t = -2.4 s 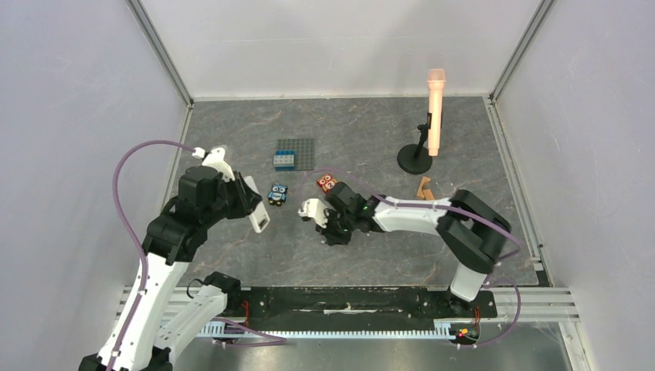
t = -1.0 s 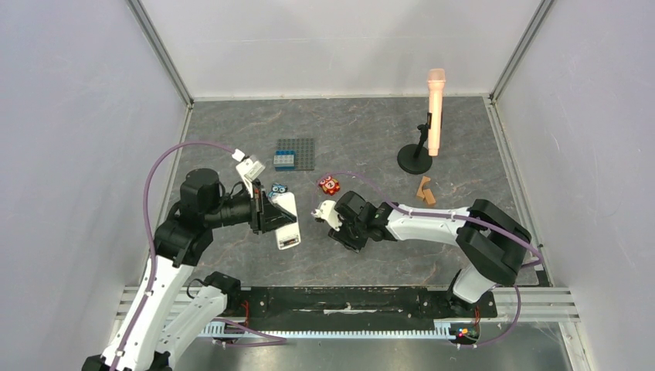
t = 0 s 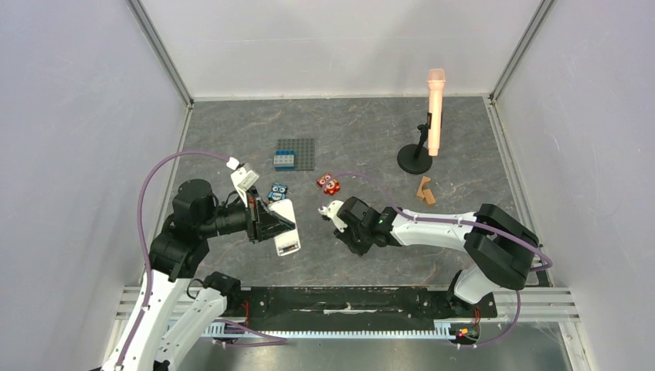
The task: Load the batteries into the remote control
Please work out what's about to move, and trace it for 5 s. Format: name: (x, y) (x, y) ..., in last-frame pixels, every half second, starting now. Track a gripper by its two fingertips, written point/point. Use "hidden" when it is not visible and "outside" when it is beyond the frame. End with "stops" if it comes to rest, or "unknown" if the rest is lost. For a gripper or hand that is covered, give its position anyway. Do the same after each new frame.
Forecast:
white remote control: (286, 228) (287, 214) (292, 195) (287, 189) (281, 184) (277, 182) (276, 184) (277, 186) (280, 188) (284, 190) (290, 196)
robot's left gripper: (293, 220)/(295, 223) (292, 205)/(294, 206) (291, 187)/(293, 186) (283, 170)/(284, 168) (278, 173)/(278, 172) (275, 174)/(275, 172) (275, 176)/(275, 174) (275, 177)/(275, 176) (275, 179)/(275, 177) (286, 181)/(286, 181) (293, 187)/(293, 186)
robot's right gripper: (353, 249)/(355, 246) (352, 239)/(353, 238) (328, 201)/(329, 201) (311, 176)/(313, 177) (298, 172)/(299, 173) (297, 178)/(298, 179) (295, 184)/(297, 185) (292, 185)/(300, 186) (293, 179)/(297, 180) (302, 191)/(309, 191) (309, 209)/(310, 208)

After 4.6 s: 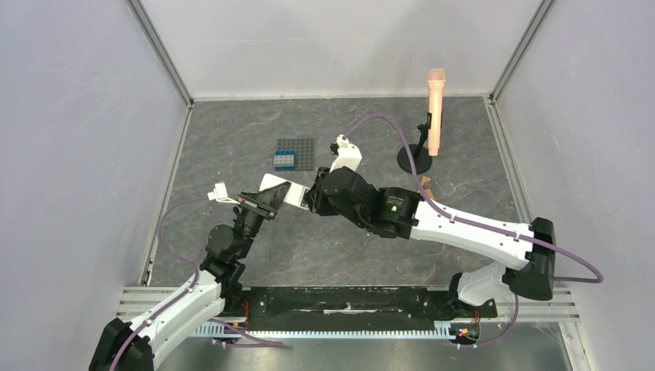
white remote control: (287, 192) (291, 198) (293, 202) (295, 207) (297, 199) (311, 201) (308, 198) (296, 190) (282, 196) stops
small dark battery: (305, 203) (308, 211) (311, 215) (312, 219) (309, 212) (314, 217) hidden hidden (285, 214) stops
robot's left gripper: (288, 182)/(288, 182) (294, 188)/(294, 188) (296, 192)/(297, 192) (299, 198)/(300, 199) (300, 194)/(302, 194) (311, 195)/(315, 196) (313, 191)/(317, 192) (294, 179)/(298, 180) (276, 190)/(280, 189) stops
robot's right gripper: (306, 196)/(311, 195) (308, 208)/(309, 208) (309, 210)/(309, 210) (317, 216)/(318, 216) (328, 218)/(335, 217) (343, 229)/(350, 230) (337, 231)/(351, 234) (333, 216)/(347, 214) (340, 227)/(344, 212) (341, 233)/(338, 220) (339, 230)/(338, 229)

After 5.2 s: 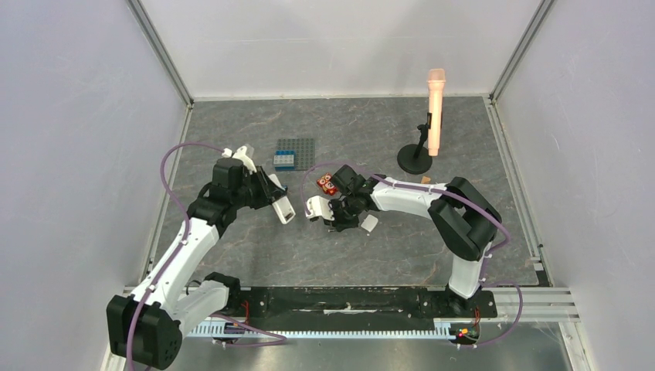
white remote control: (280, 199) (306, 208) (330, 206) (339, 208) hidden (347, 214) (349, 213) (351, 214) (351, 214) (349, 215) (345, 217)
small dark battery: (289, 216) (313, 225) (333, 225) (339, 229) hidden hidden hidden hidden hidden (350, 236) (347, 238)
small dark battery: (332, 230) hidden hidden hidden hidden hidden hidden hidden hidden (350, 232) (347, 234)
robot's left gripper: (280, 193)/(283, 192) (310, 203)/(311, 202) (341, 201)/(343, 201) (346, 205)/(347, 204) (349, 209)/(350, 208) (354, 210)/(355, 209) (357, 209)/(358, 208) (359, 210)/(359, 208) (359, 210)/(360, 209) (357, 212)/(358, 211) (353, 212)/(353, 210)
robot's right gripper: (338, 228)/(338, 228) (346, 208)/(346, 208) (347, 220)/(347, 220) (355, 224)/(355, 224) (352, 230)/(352, 230) (353, 230)/(353, 230) (354, 231)/(354, 228) (350, 229)/(352, 221) (349, 231)/(354, 213) (355, 227)/(374, 216) (361, 222)/(372, 225)

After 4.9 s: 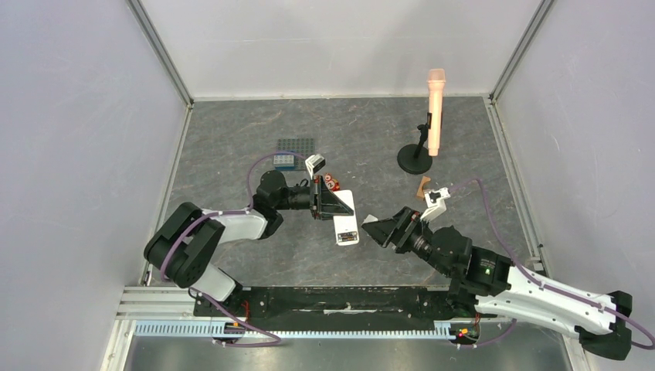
white remote control: (345, 217) (345, 213) (345, 212) (345, 212) (344, 211) (344, 210) (343, 209) (339, 213) (334, 218) (318, 229) (313, 232)
small dark battery: (347, 239) (348, 234) (348, 233) (348, 233) (348, 231) (348, 230) (348, 229) (344, 234) (339, 239) (325, 250) (320, 251)
small dark battery: (347, 235) (347, 230) (347, 229) (347, 229) (347, 227) (347, 226) (347, 225) (343, 230) (338, 235) (323, 246) (319, 248)
robot's left gripper: (353, 213)/(353, 211) (353, 207)/(353, 205) (353, 207)/(352, 205) (352, 207)/(351, 206) (352, 203)/(351, 201) (351, 203)/(351, 201) (350, 203)/(350, 201) (350, 204)/(350, 201) (343, 211)/(344, 210) (321, 223)/(323, 222) (316, 226)/(318, 225)
robot's right gripper: (362, 225)/(376, 228) (356, 222)/(359, 225) (353, 223)/(356, 225) (354, 217)/(363, 222) (357, 218)/(364, 222) (356, 219)/(361, 222) (351, 220)/(354, 221) (346, 221)/(360, 225) (356, 215)/(373, 217) (364, 224)/(389, 217) (368, 235)/(382, 218)

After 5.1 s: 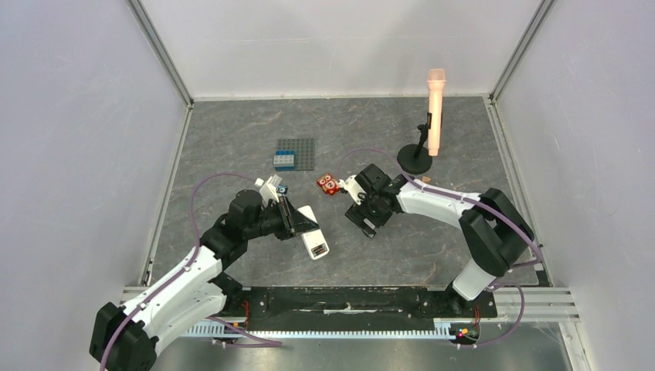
white remote control: (312, 233) (312, 233) (310, 224) (308, 214) stops
small dark battery: (319, 251) (319, 251) (319, 242) (318, 231) (317, 226) hidden hidden hidden hidden hidden hidden
small dark battery: (318, 248) (318, 248) (317, 239) (316, 228) (315, 223) hidden hidden hidden hidden hidden hidden
white battery cover: (369, 223) (370, 219) (358, 225) (343, 232) (331, 232) (323, 231) (316, 230) stops
robot's left gripper: (315, 226)/(317, 225) (314, 227)/(316, 225) (312, 227)/(314, 225) (309, 208)/(311, 208) stops
robot's right gripper: (367, 234)/(381, 216) (370, 223)/(381, 211) (369, 224)/(377, 216) (345, 240)/(351, 228) (329, 240)/(336, 228) (319, 234)/(327, 223) (317, 235)/(325, 224) stops

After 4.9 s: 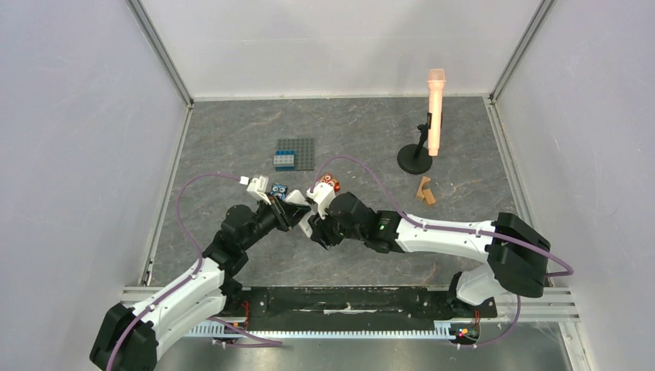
robot's right gripper: (313, 236)/(322, 225) (313, 235)/(322, 225) (312, 234)/(322, 225) (312, 233)/(322, 224) (313, 233)/(322, 224) (311, 234)/(321, 225) (310, 233)/(320, 224) (312, 234)/(321, 224) (314, 232)/(324, 221) (312, 229)/(323, 216) (309, 225)/(328, 206)

